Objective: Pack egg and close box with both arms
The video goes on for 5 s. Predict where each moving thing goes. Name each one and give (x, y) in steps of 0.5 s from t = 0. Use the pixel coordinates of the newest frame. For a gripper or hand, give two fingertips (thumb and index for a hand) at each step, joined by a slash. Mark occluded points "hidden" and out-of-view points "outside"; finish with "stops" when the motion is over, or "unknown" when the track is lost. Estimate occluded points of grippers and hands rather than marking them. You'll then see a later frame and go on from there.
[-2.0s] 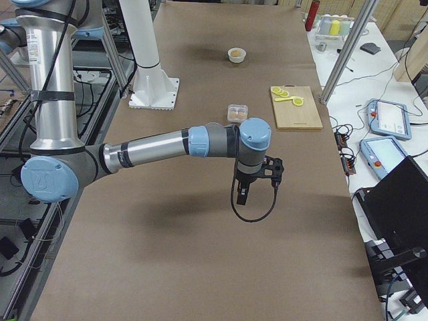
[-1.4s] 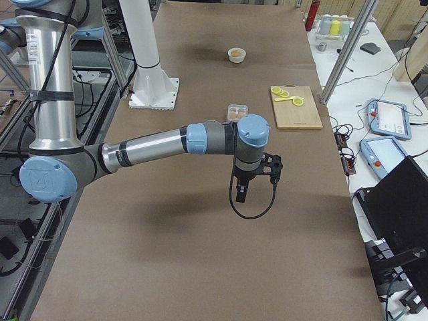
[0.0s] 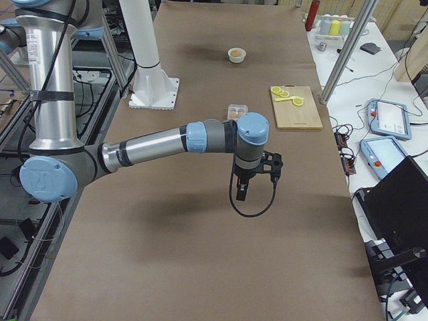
robot's left gripper: outside outside/(240, 1) outside/(243, 0) outside (249, 3)/(250, 7) (246, 21)/(247, 26) (240, 40)/(242, 46) (238, 46)/(239, 53) (236, 49)/(237, 56) (235, 52)/(236, 59) (235, 53)/(235, 60)

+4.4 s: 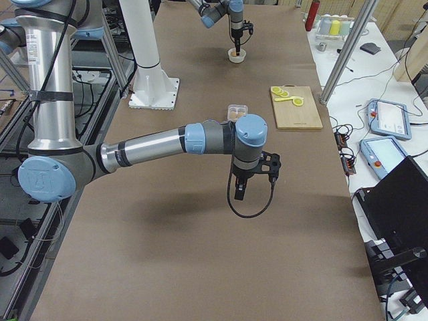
brown egg: (235, 54) (235, 54) (235, 54) (235, 54) (235, 54) (235, 54) (235, 54) (235, 54) (235, 54) (238, 52) (243, 49)

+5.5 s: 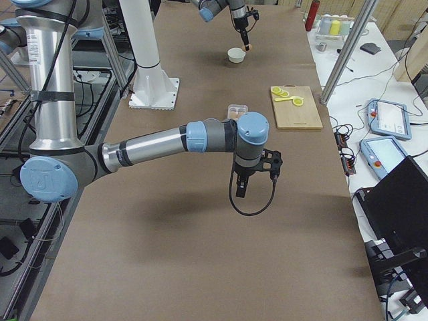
brown egg: (248, 47) (248, 65) (247, 84) (245, 95) (242, 99) (239, 102) hidden hidden hidden hidden hidden
robot's left gripper: (245, 51)/(246, 53) (244, 71)/(244, 73) (244, 90)/(244, 91) (244, 101)/(244, 103) (239, 105)/(239, 107) (237, 106)/(237, 108) (235, 104)/(235, 109) (238, 97)/(238, 102) (245, 82)/(245, 86) (256, 54)/(258, 58) (261, 45)/(263, 48)
robot's right gripper: (243, 172)/(240, 194) (244, 170)/(241, 192) (244, 167)/(243, 189) (245, 165)/(244, 187) (246, 163)/(245, 185) (247, 162)/(245, 184) (247, 162)/(245, 183) (250, 156)/(248, 178) (250, 146)/(249, 167) (242, 136)/(241, 151) (238, 132)/(237, 140)

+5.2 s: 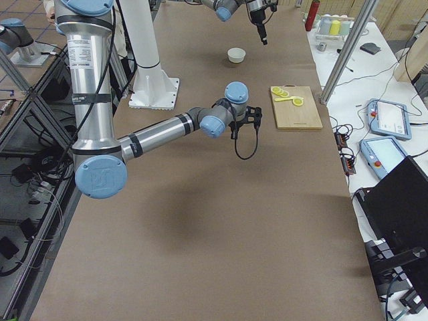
human hand: outside (58, 39)/(62, 45) (64, 39)/(69, 45) (72, 39)/(77, 44) (78, 39)/(82, 43) outside outside outside (83, 39)/(88, 41) stops
robot's left gripper: (262, 44)/(264, 47) (262, 43)/(264, 46) (262, 42)/(264, 45) (263, 41)/(266, 44) (264, 39)/(266, 42) (260, 38)/(263, 41) (258, 23)/(258, 29) (256, 7)/(254, 13) outside/(249, 3) outside/(242, 3) outside/(240, 2)
robot's right gripper: (235, 134)/(235, 137) (234, 130)/(234, 130) (236, 119)/(236, 119) (240, 106)/(240, 106) (242, 97)/(242, 97) (249, 86)/(249, 89) (261, 96)/(259, 111) (257, 134)/(261, 151) (245, 159)/(247, 179) (234, 181)/(236, 203) (240, 189)/(240, 213)

